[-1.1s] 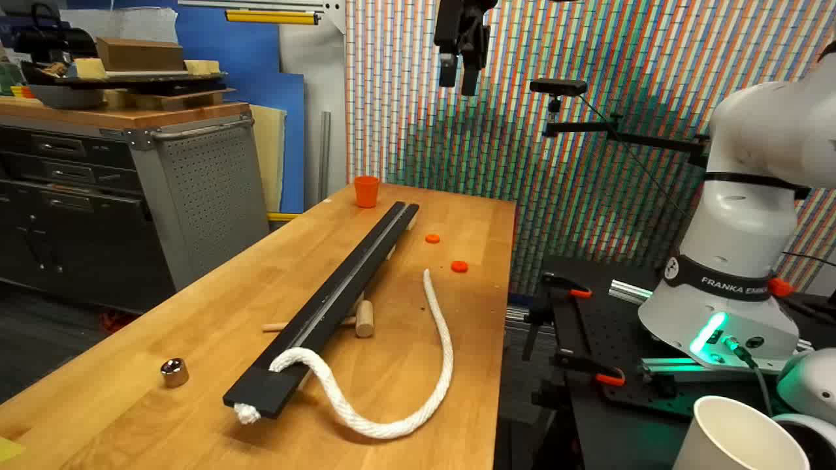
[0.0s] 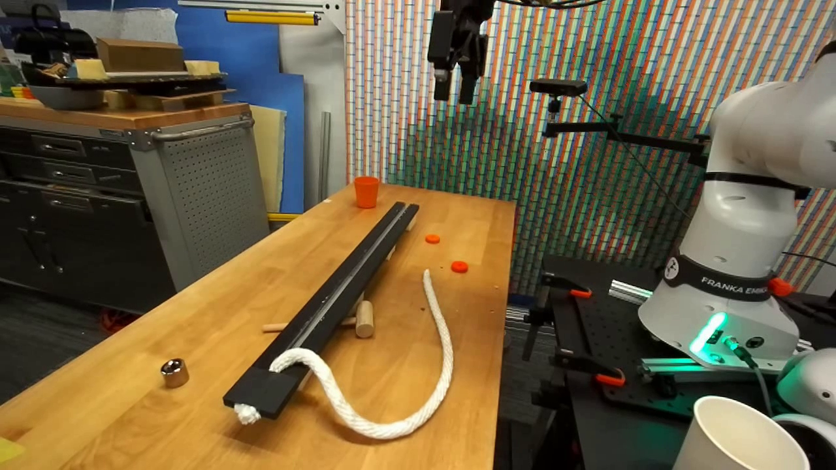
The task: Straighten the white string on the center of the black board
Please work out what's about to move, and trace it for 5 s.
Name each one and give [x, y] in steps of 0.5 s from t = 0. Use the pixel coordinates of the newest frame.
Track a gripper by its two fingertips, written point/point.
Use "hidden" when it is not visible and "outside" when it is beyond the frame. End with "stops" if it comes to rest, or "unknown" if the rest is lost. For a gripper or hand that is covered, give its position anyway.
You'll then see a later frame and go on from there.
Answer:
white rope: [376, 379] [376, 379] [376, 379] [376, 379] [376, 379] [376, 379] [376, 379] [376, 378] [375, 377] [378, 376] [373, 359]
gripper: [465, 104]/[443, 102] [462, 134]/[431, 142] [456, 155]/[422, 166] [456, 157]/[422, 168] [466, 205]/[433, 219] [469, 249]/[433, 264] [453, 270]/[415, 279] [440, 278]/[403, 285] [429, 277]/[400, 280] [428, 274]/[422, 275] [432, 255]/[428, 255]

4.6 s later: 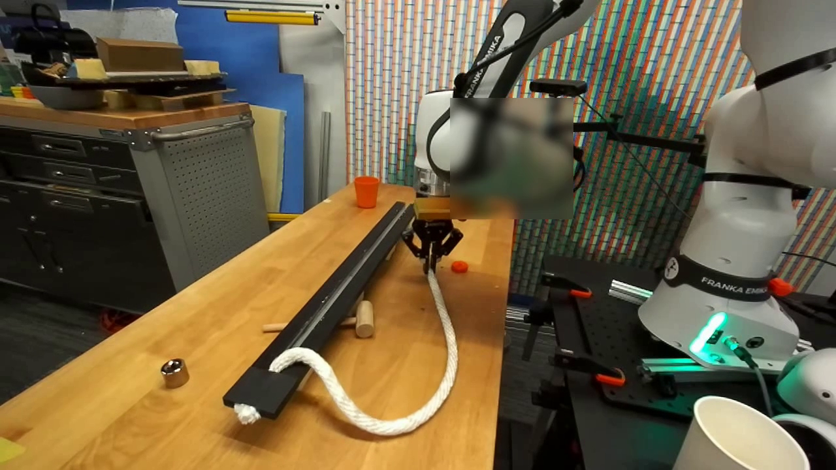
white rope: [379, 376] [372, 355] [364, 335] [351, 320] [342, 311] [332, 303] stops
gripper: [431, 272]/[426, 273] [429, 248]/[425, 248] [410, 224]/[406, 223] [410, 206]/[406, 205] [415, 196]/[412, 195] [411, 195]/[408, 194] [410, 201]/[407, 200] [414, 204]/[411, 203] [419, 204]/[408, 201] [421, 199]/[396, 193] [419, 198]/[384, 195]

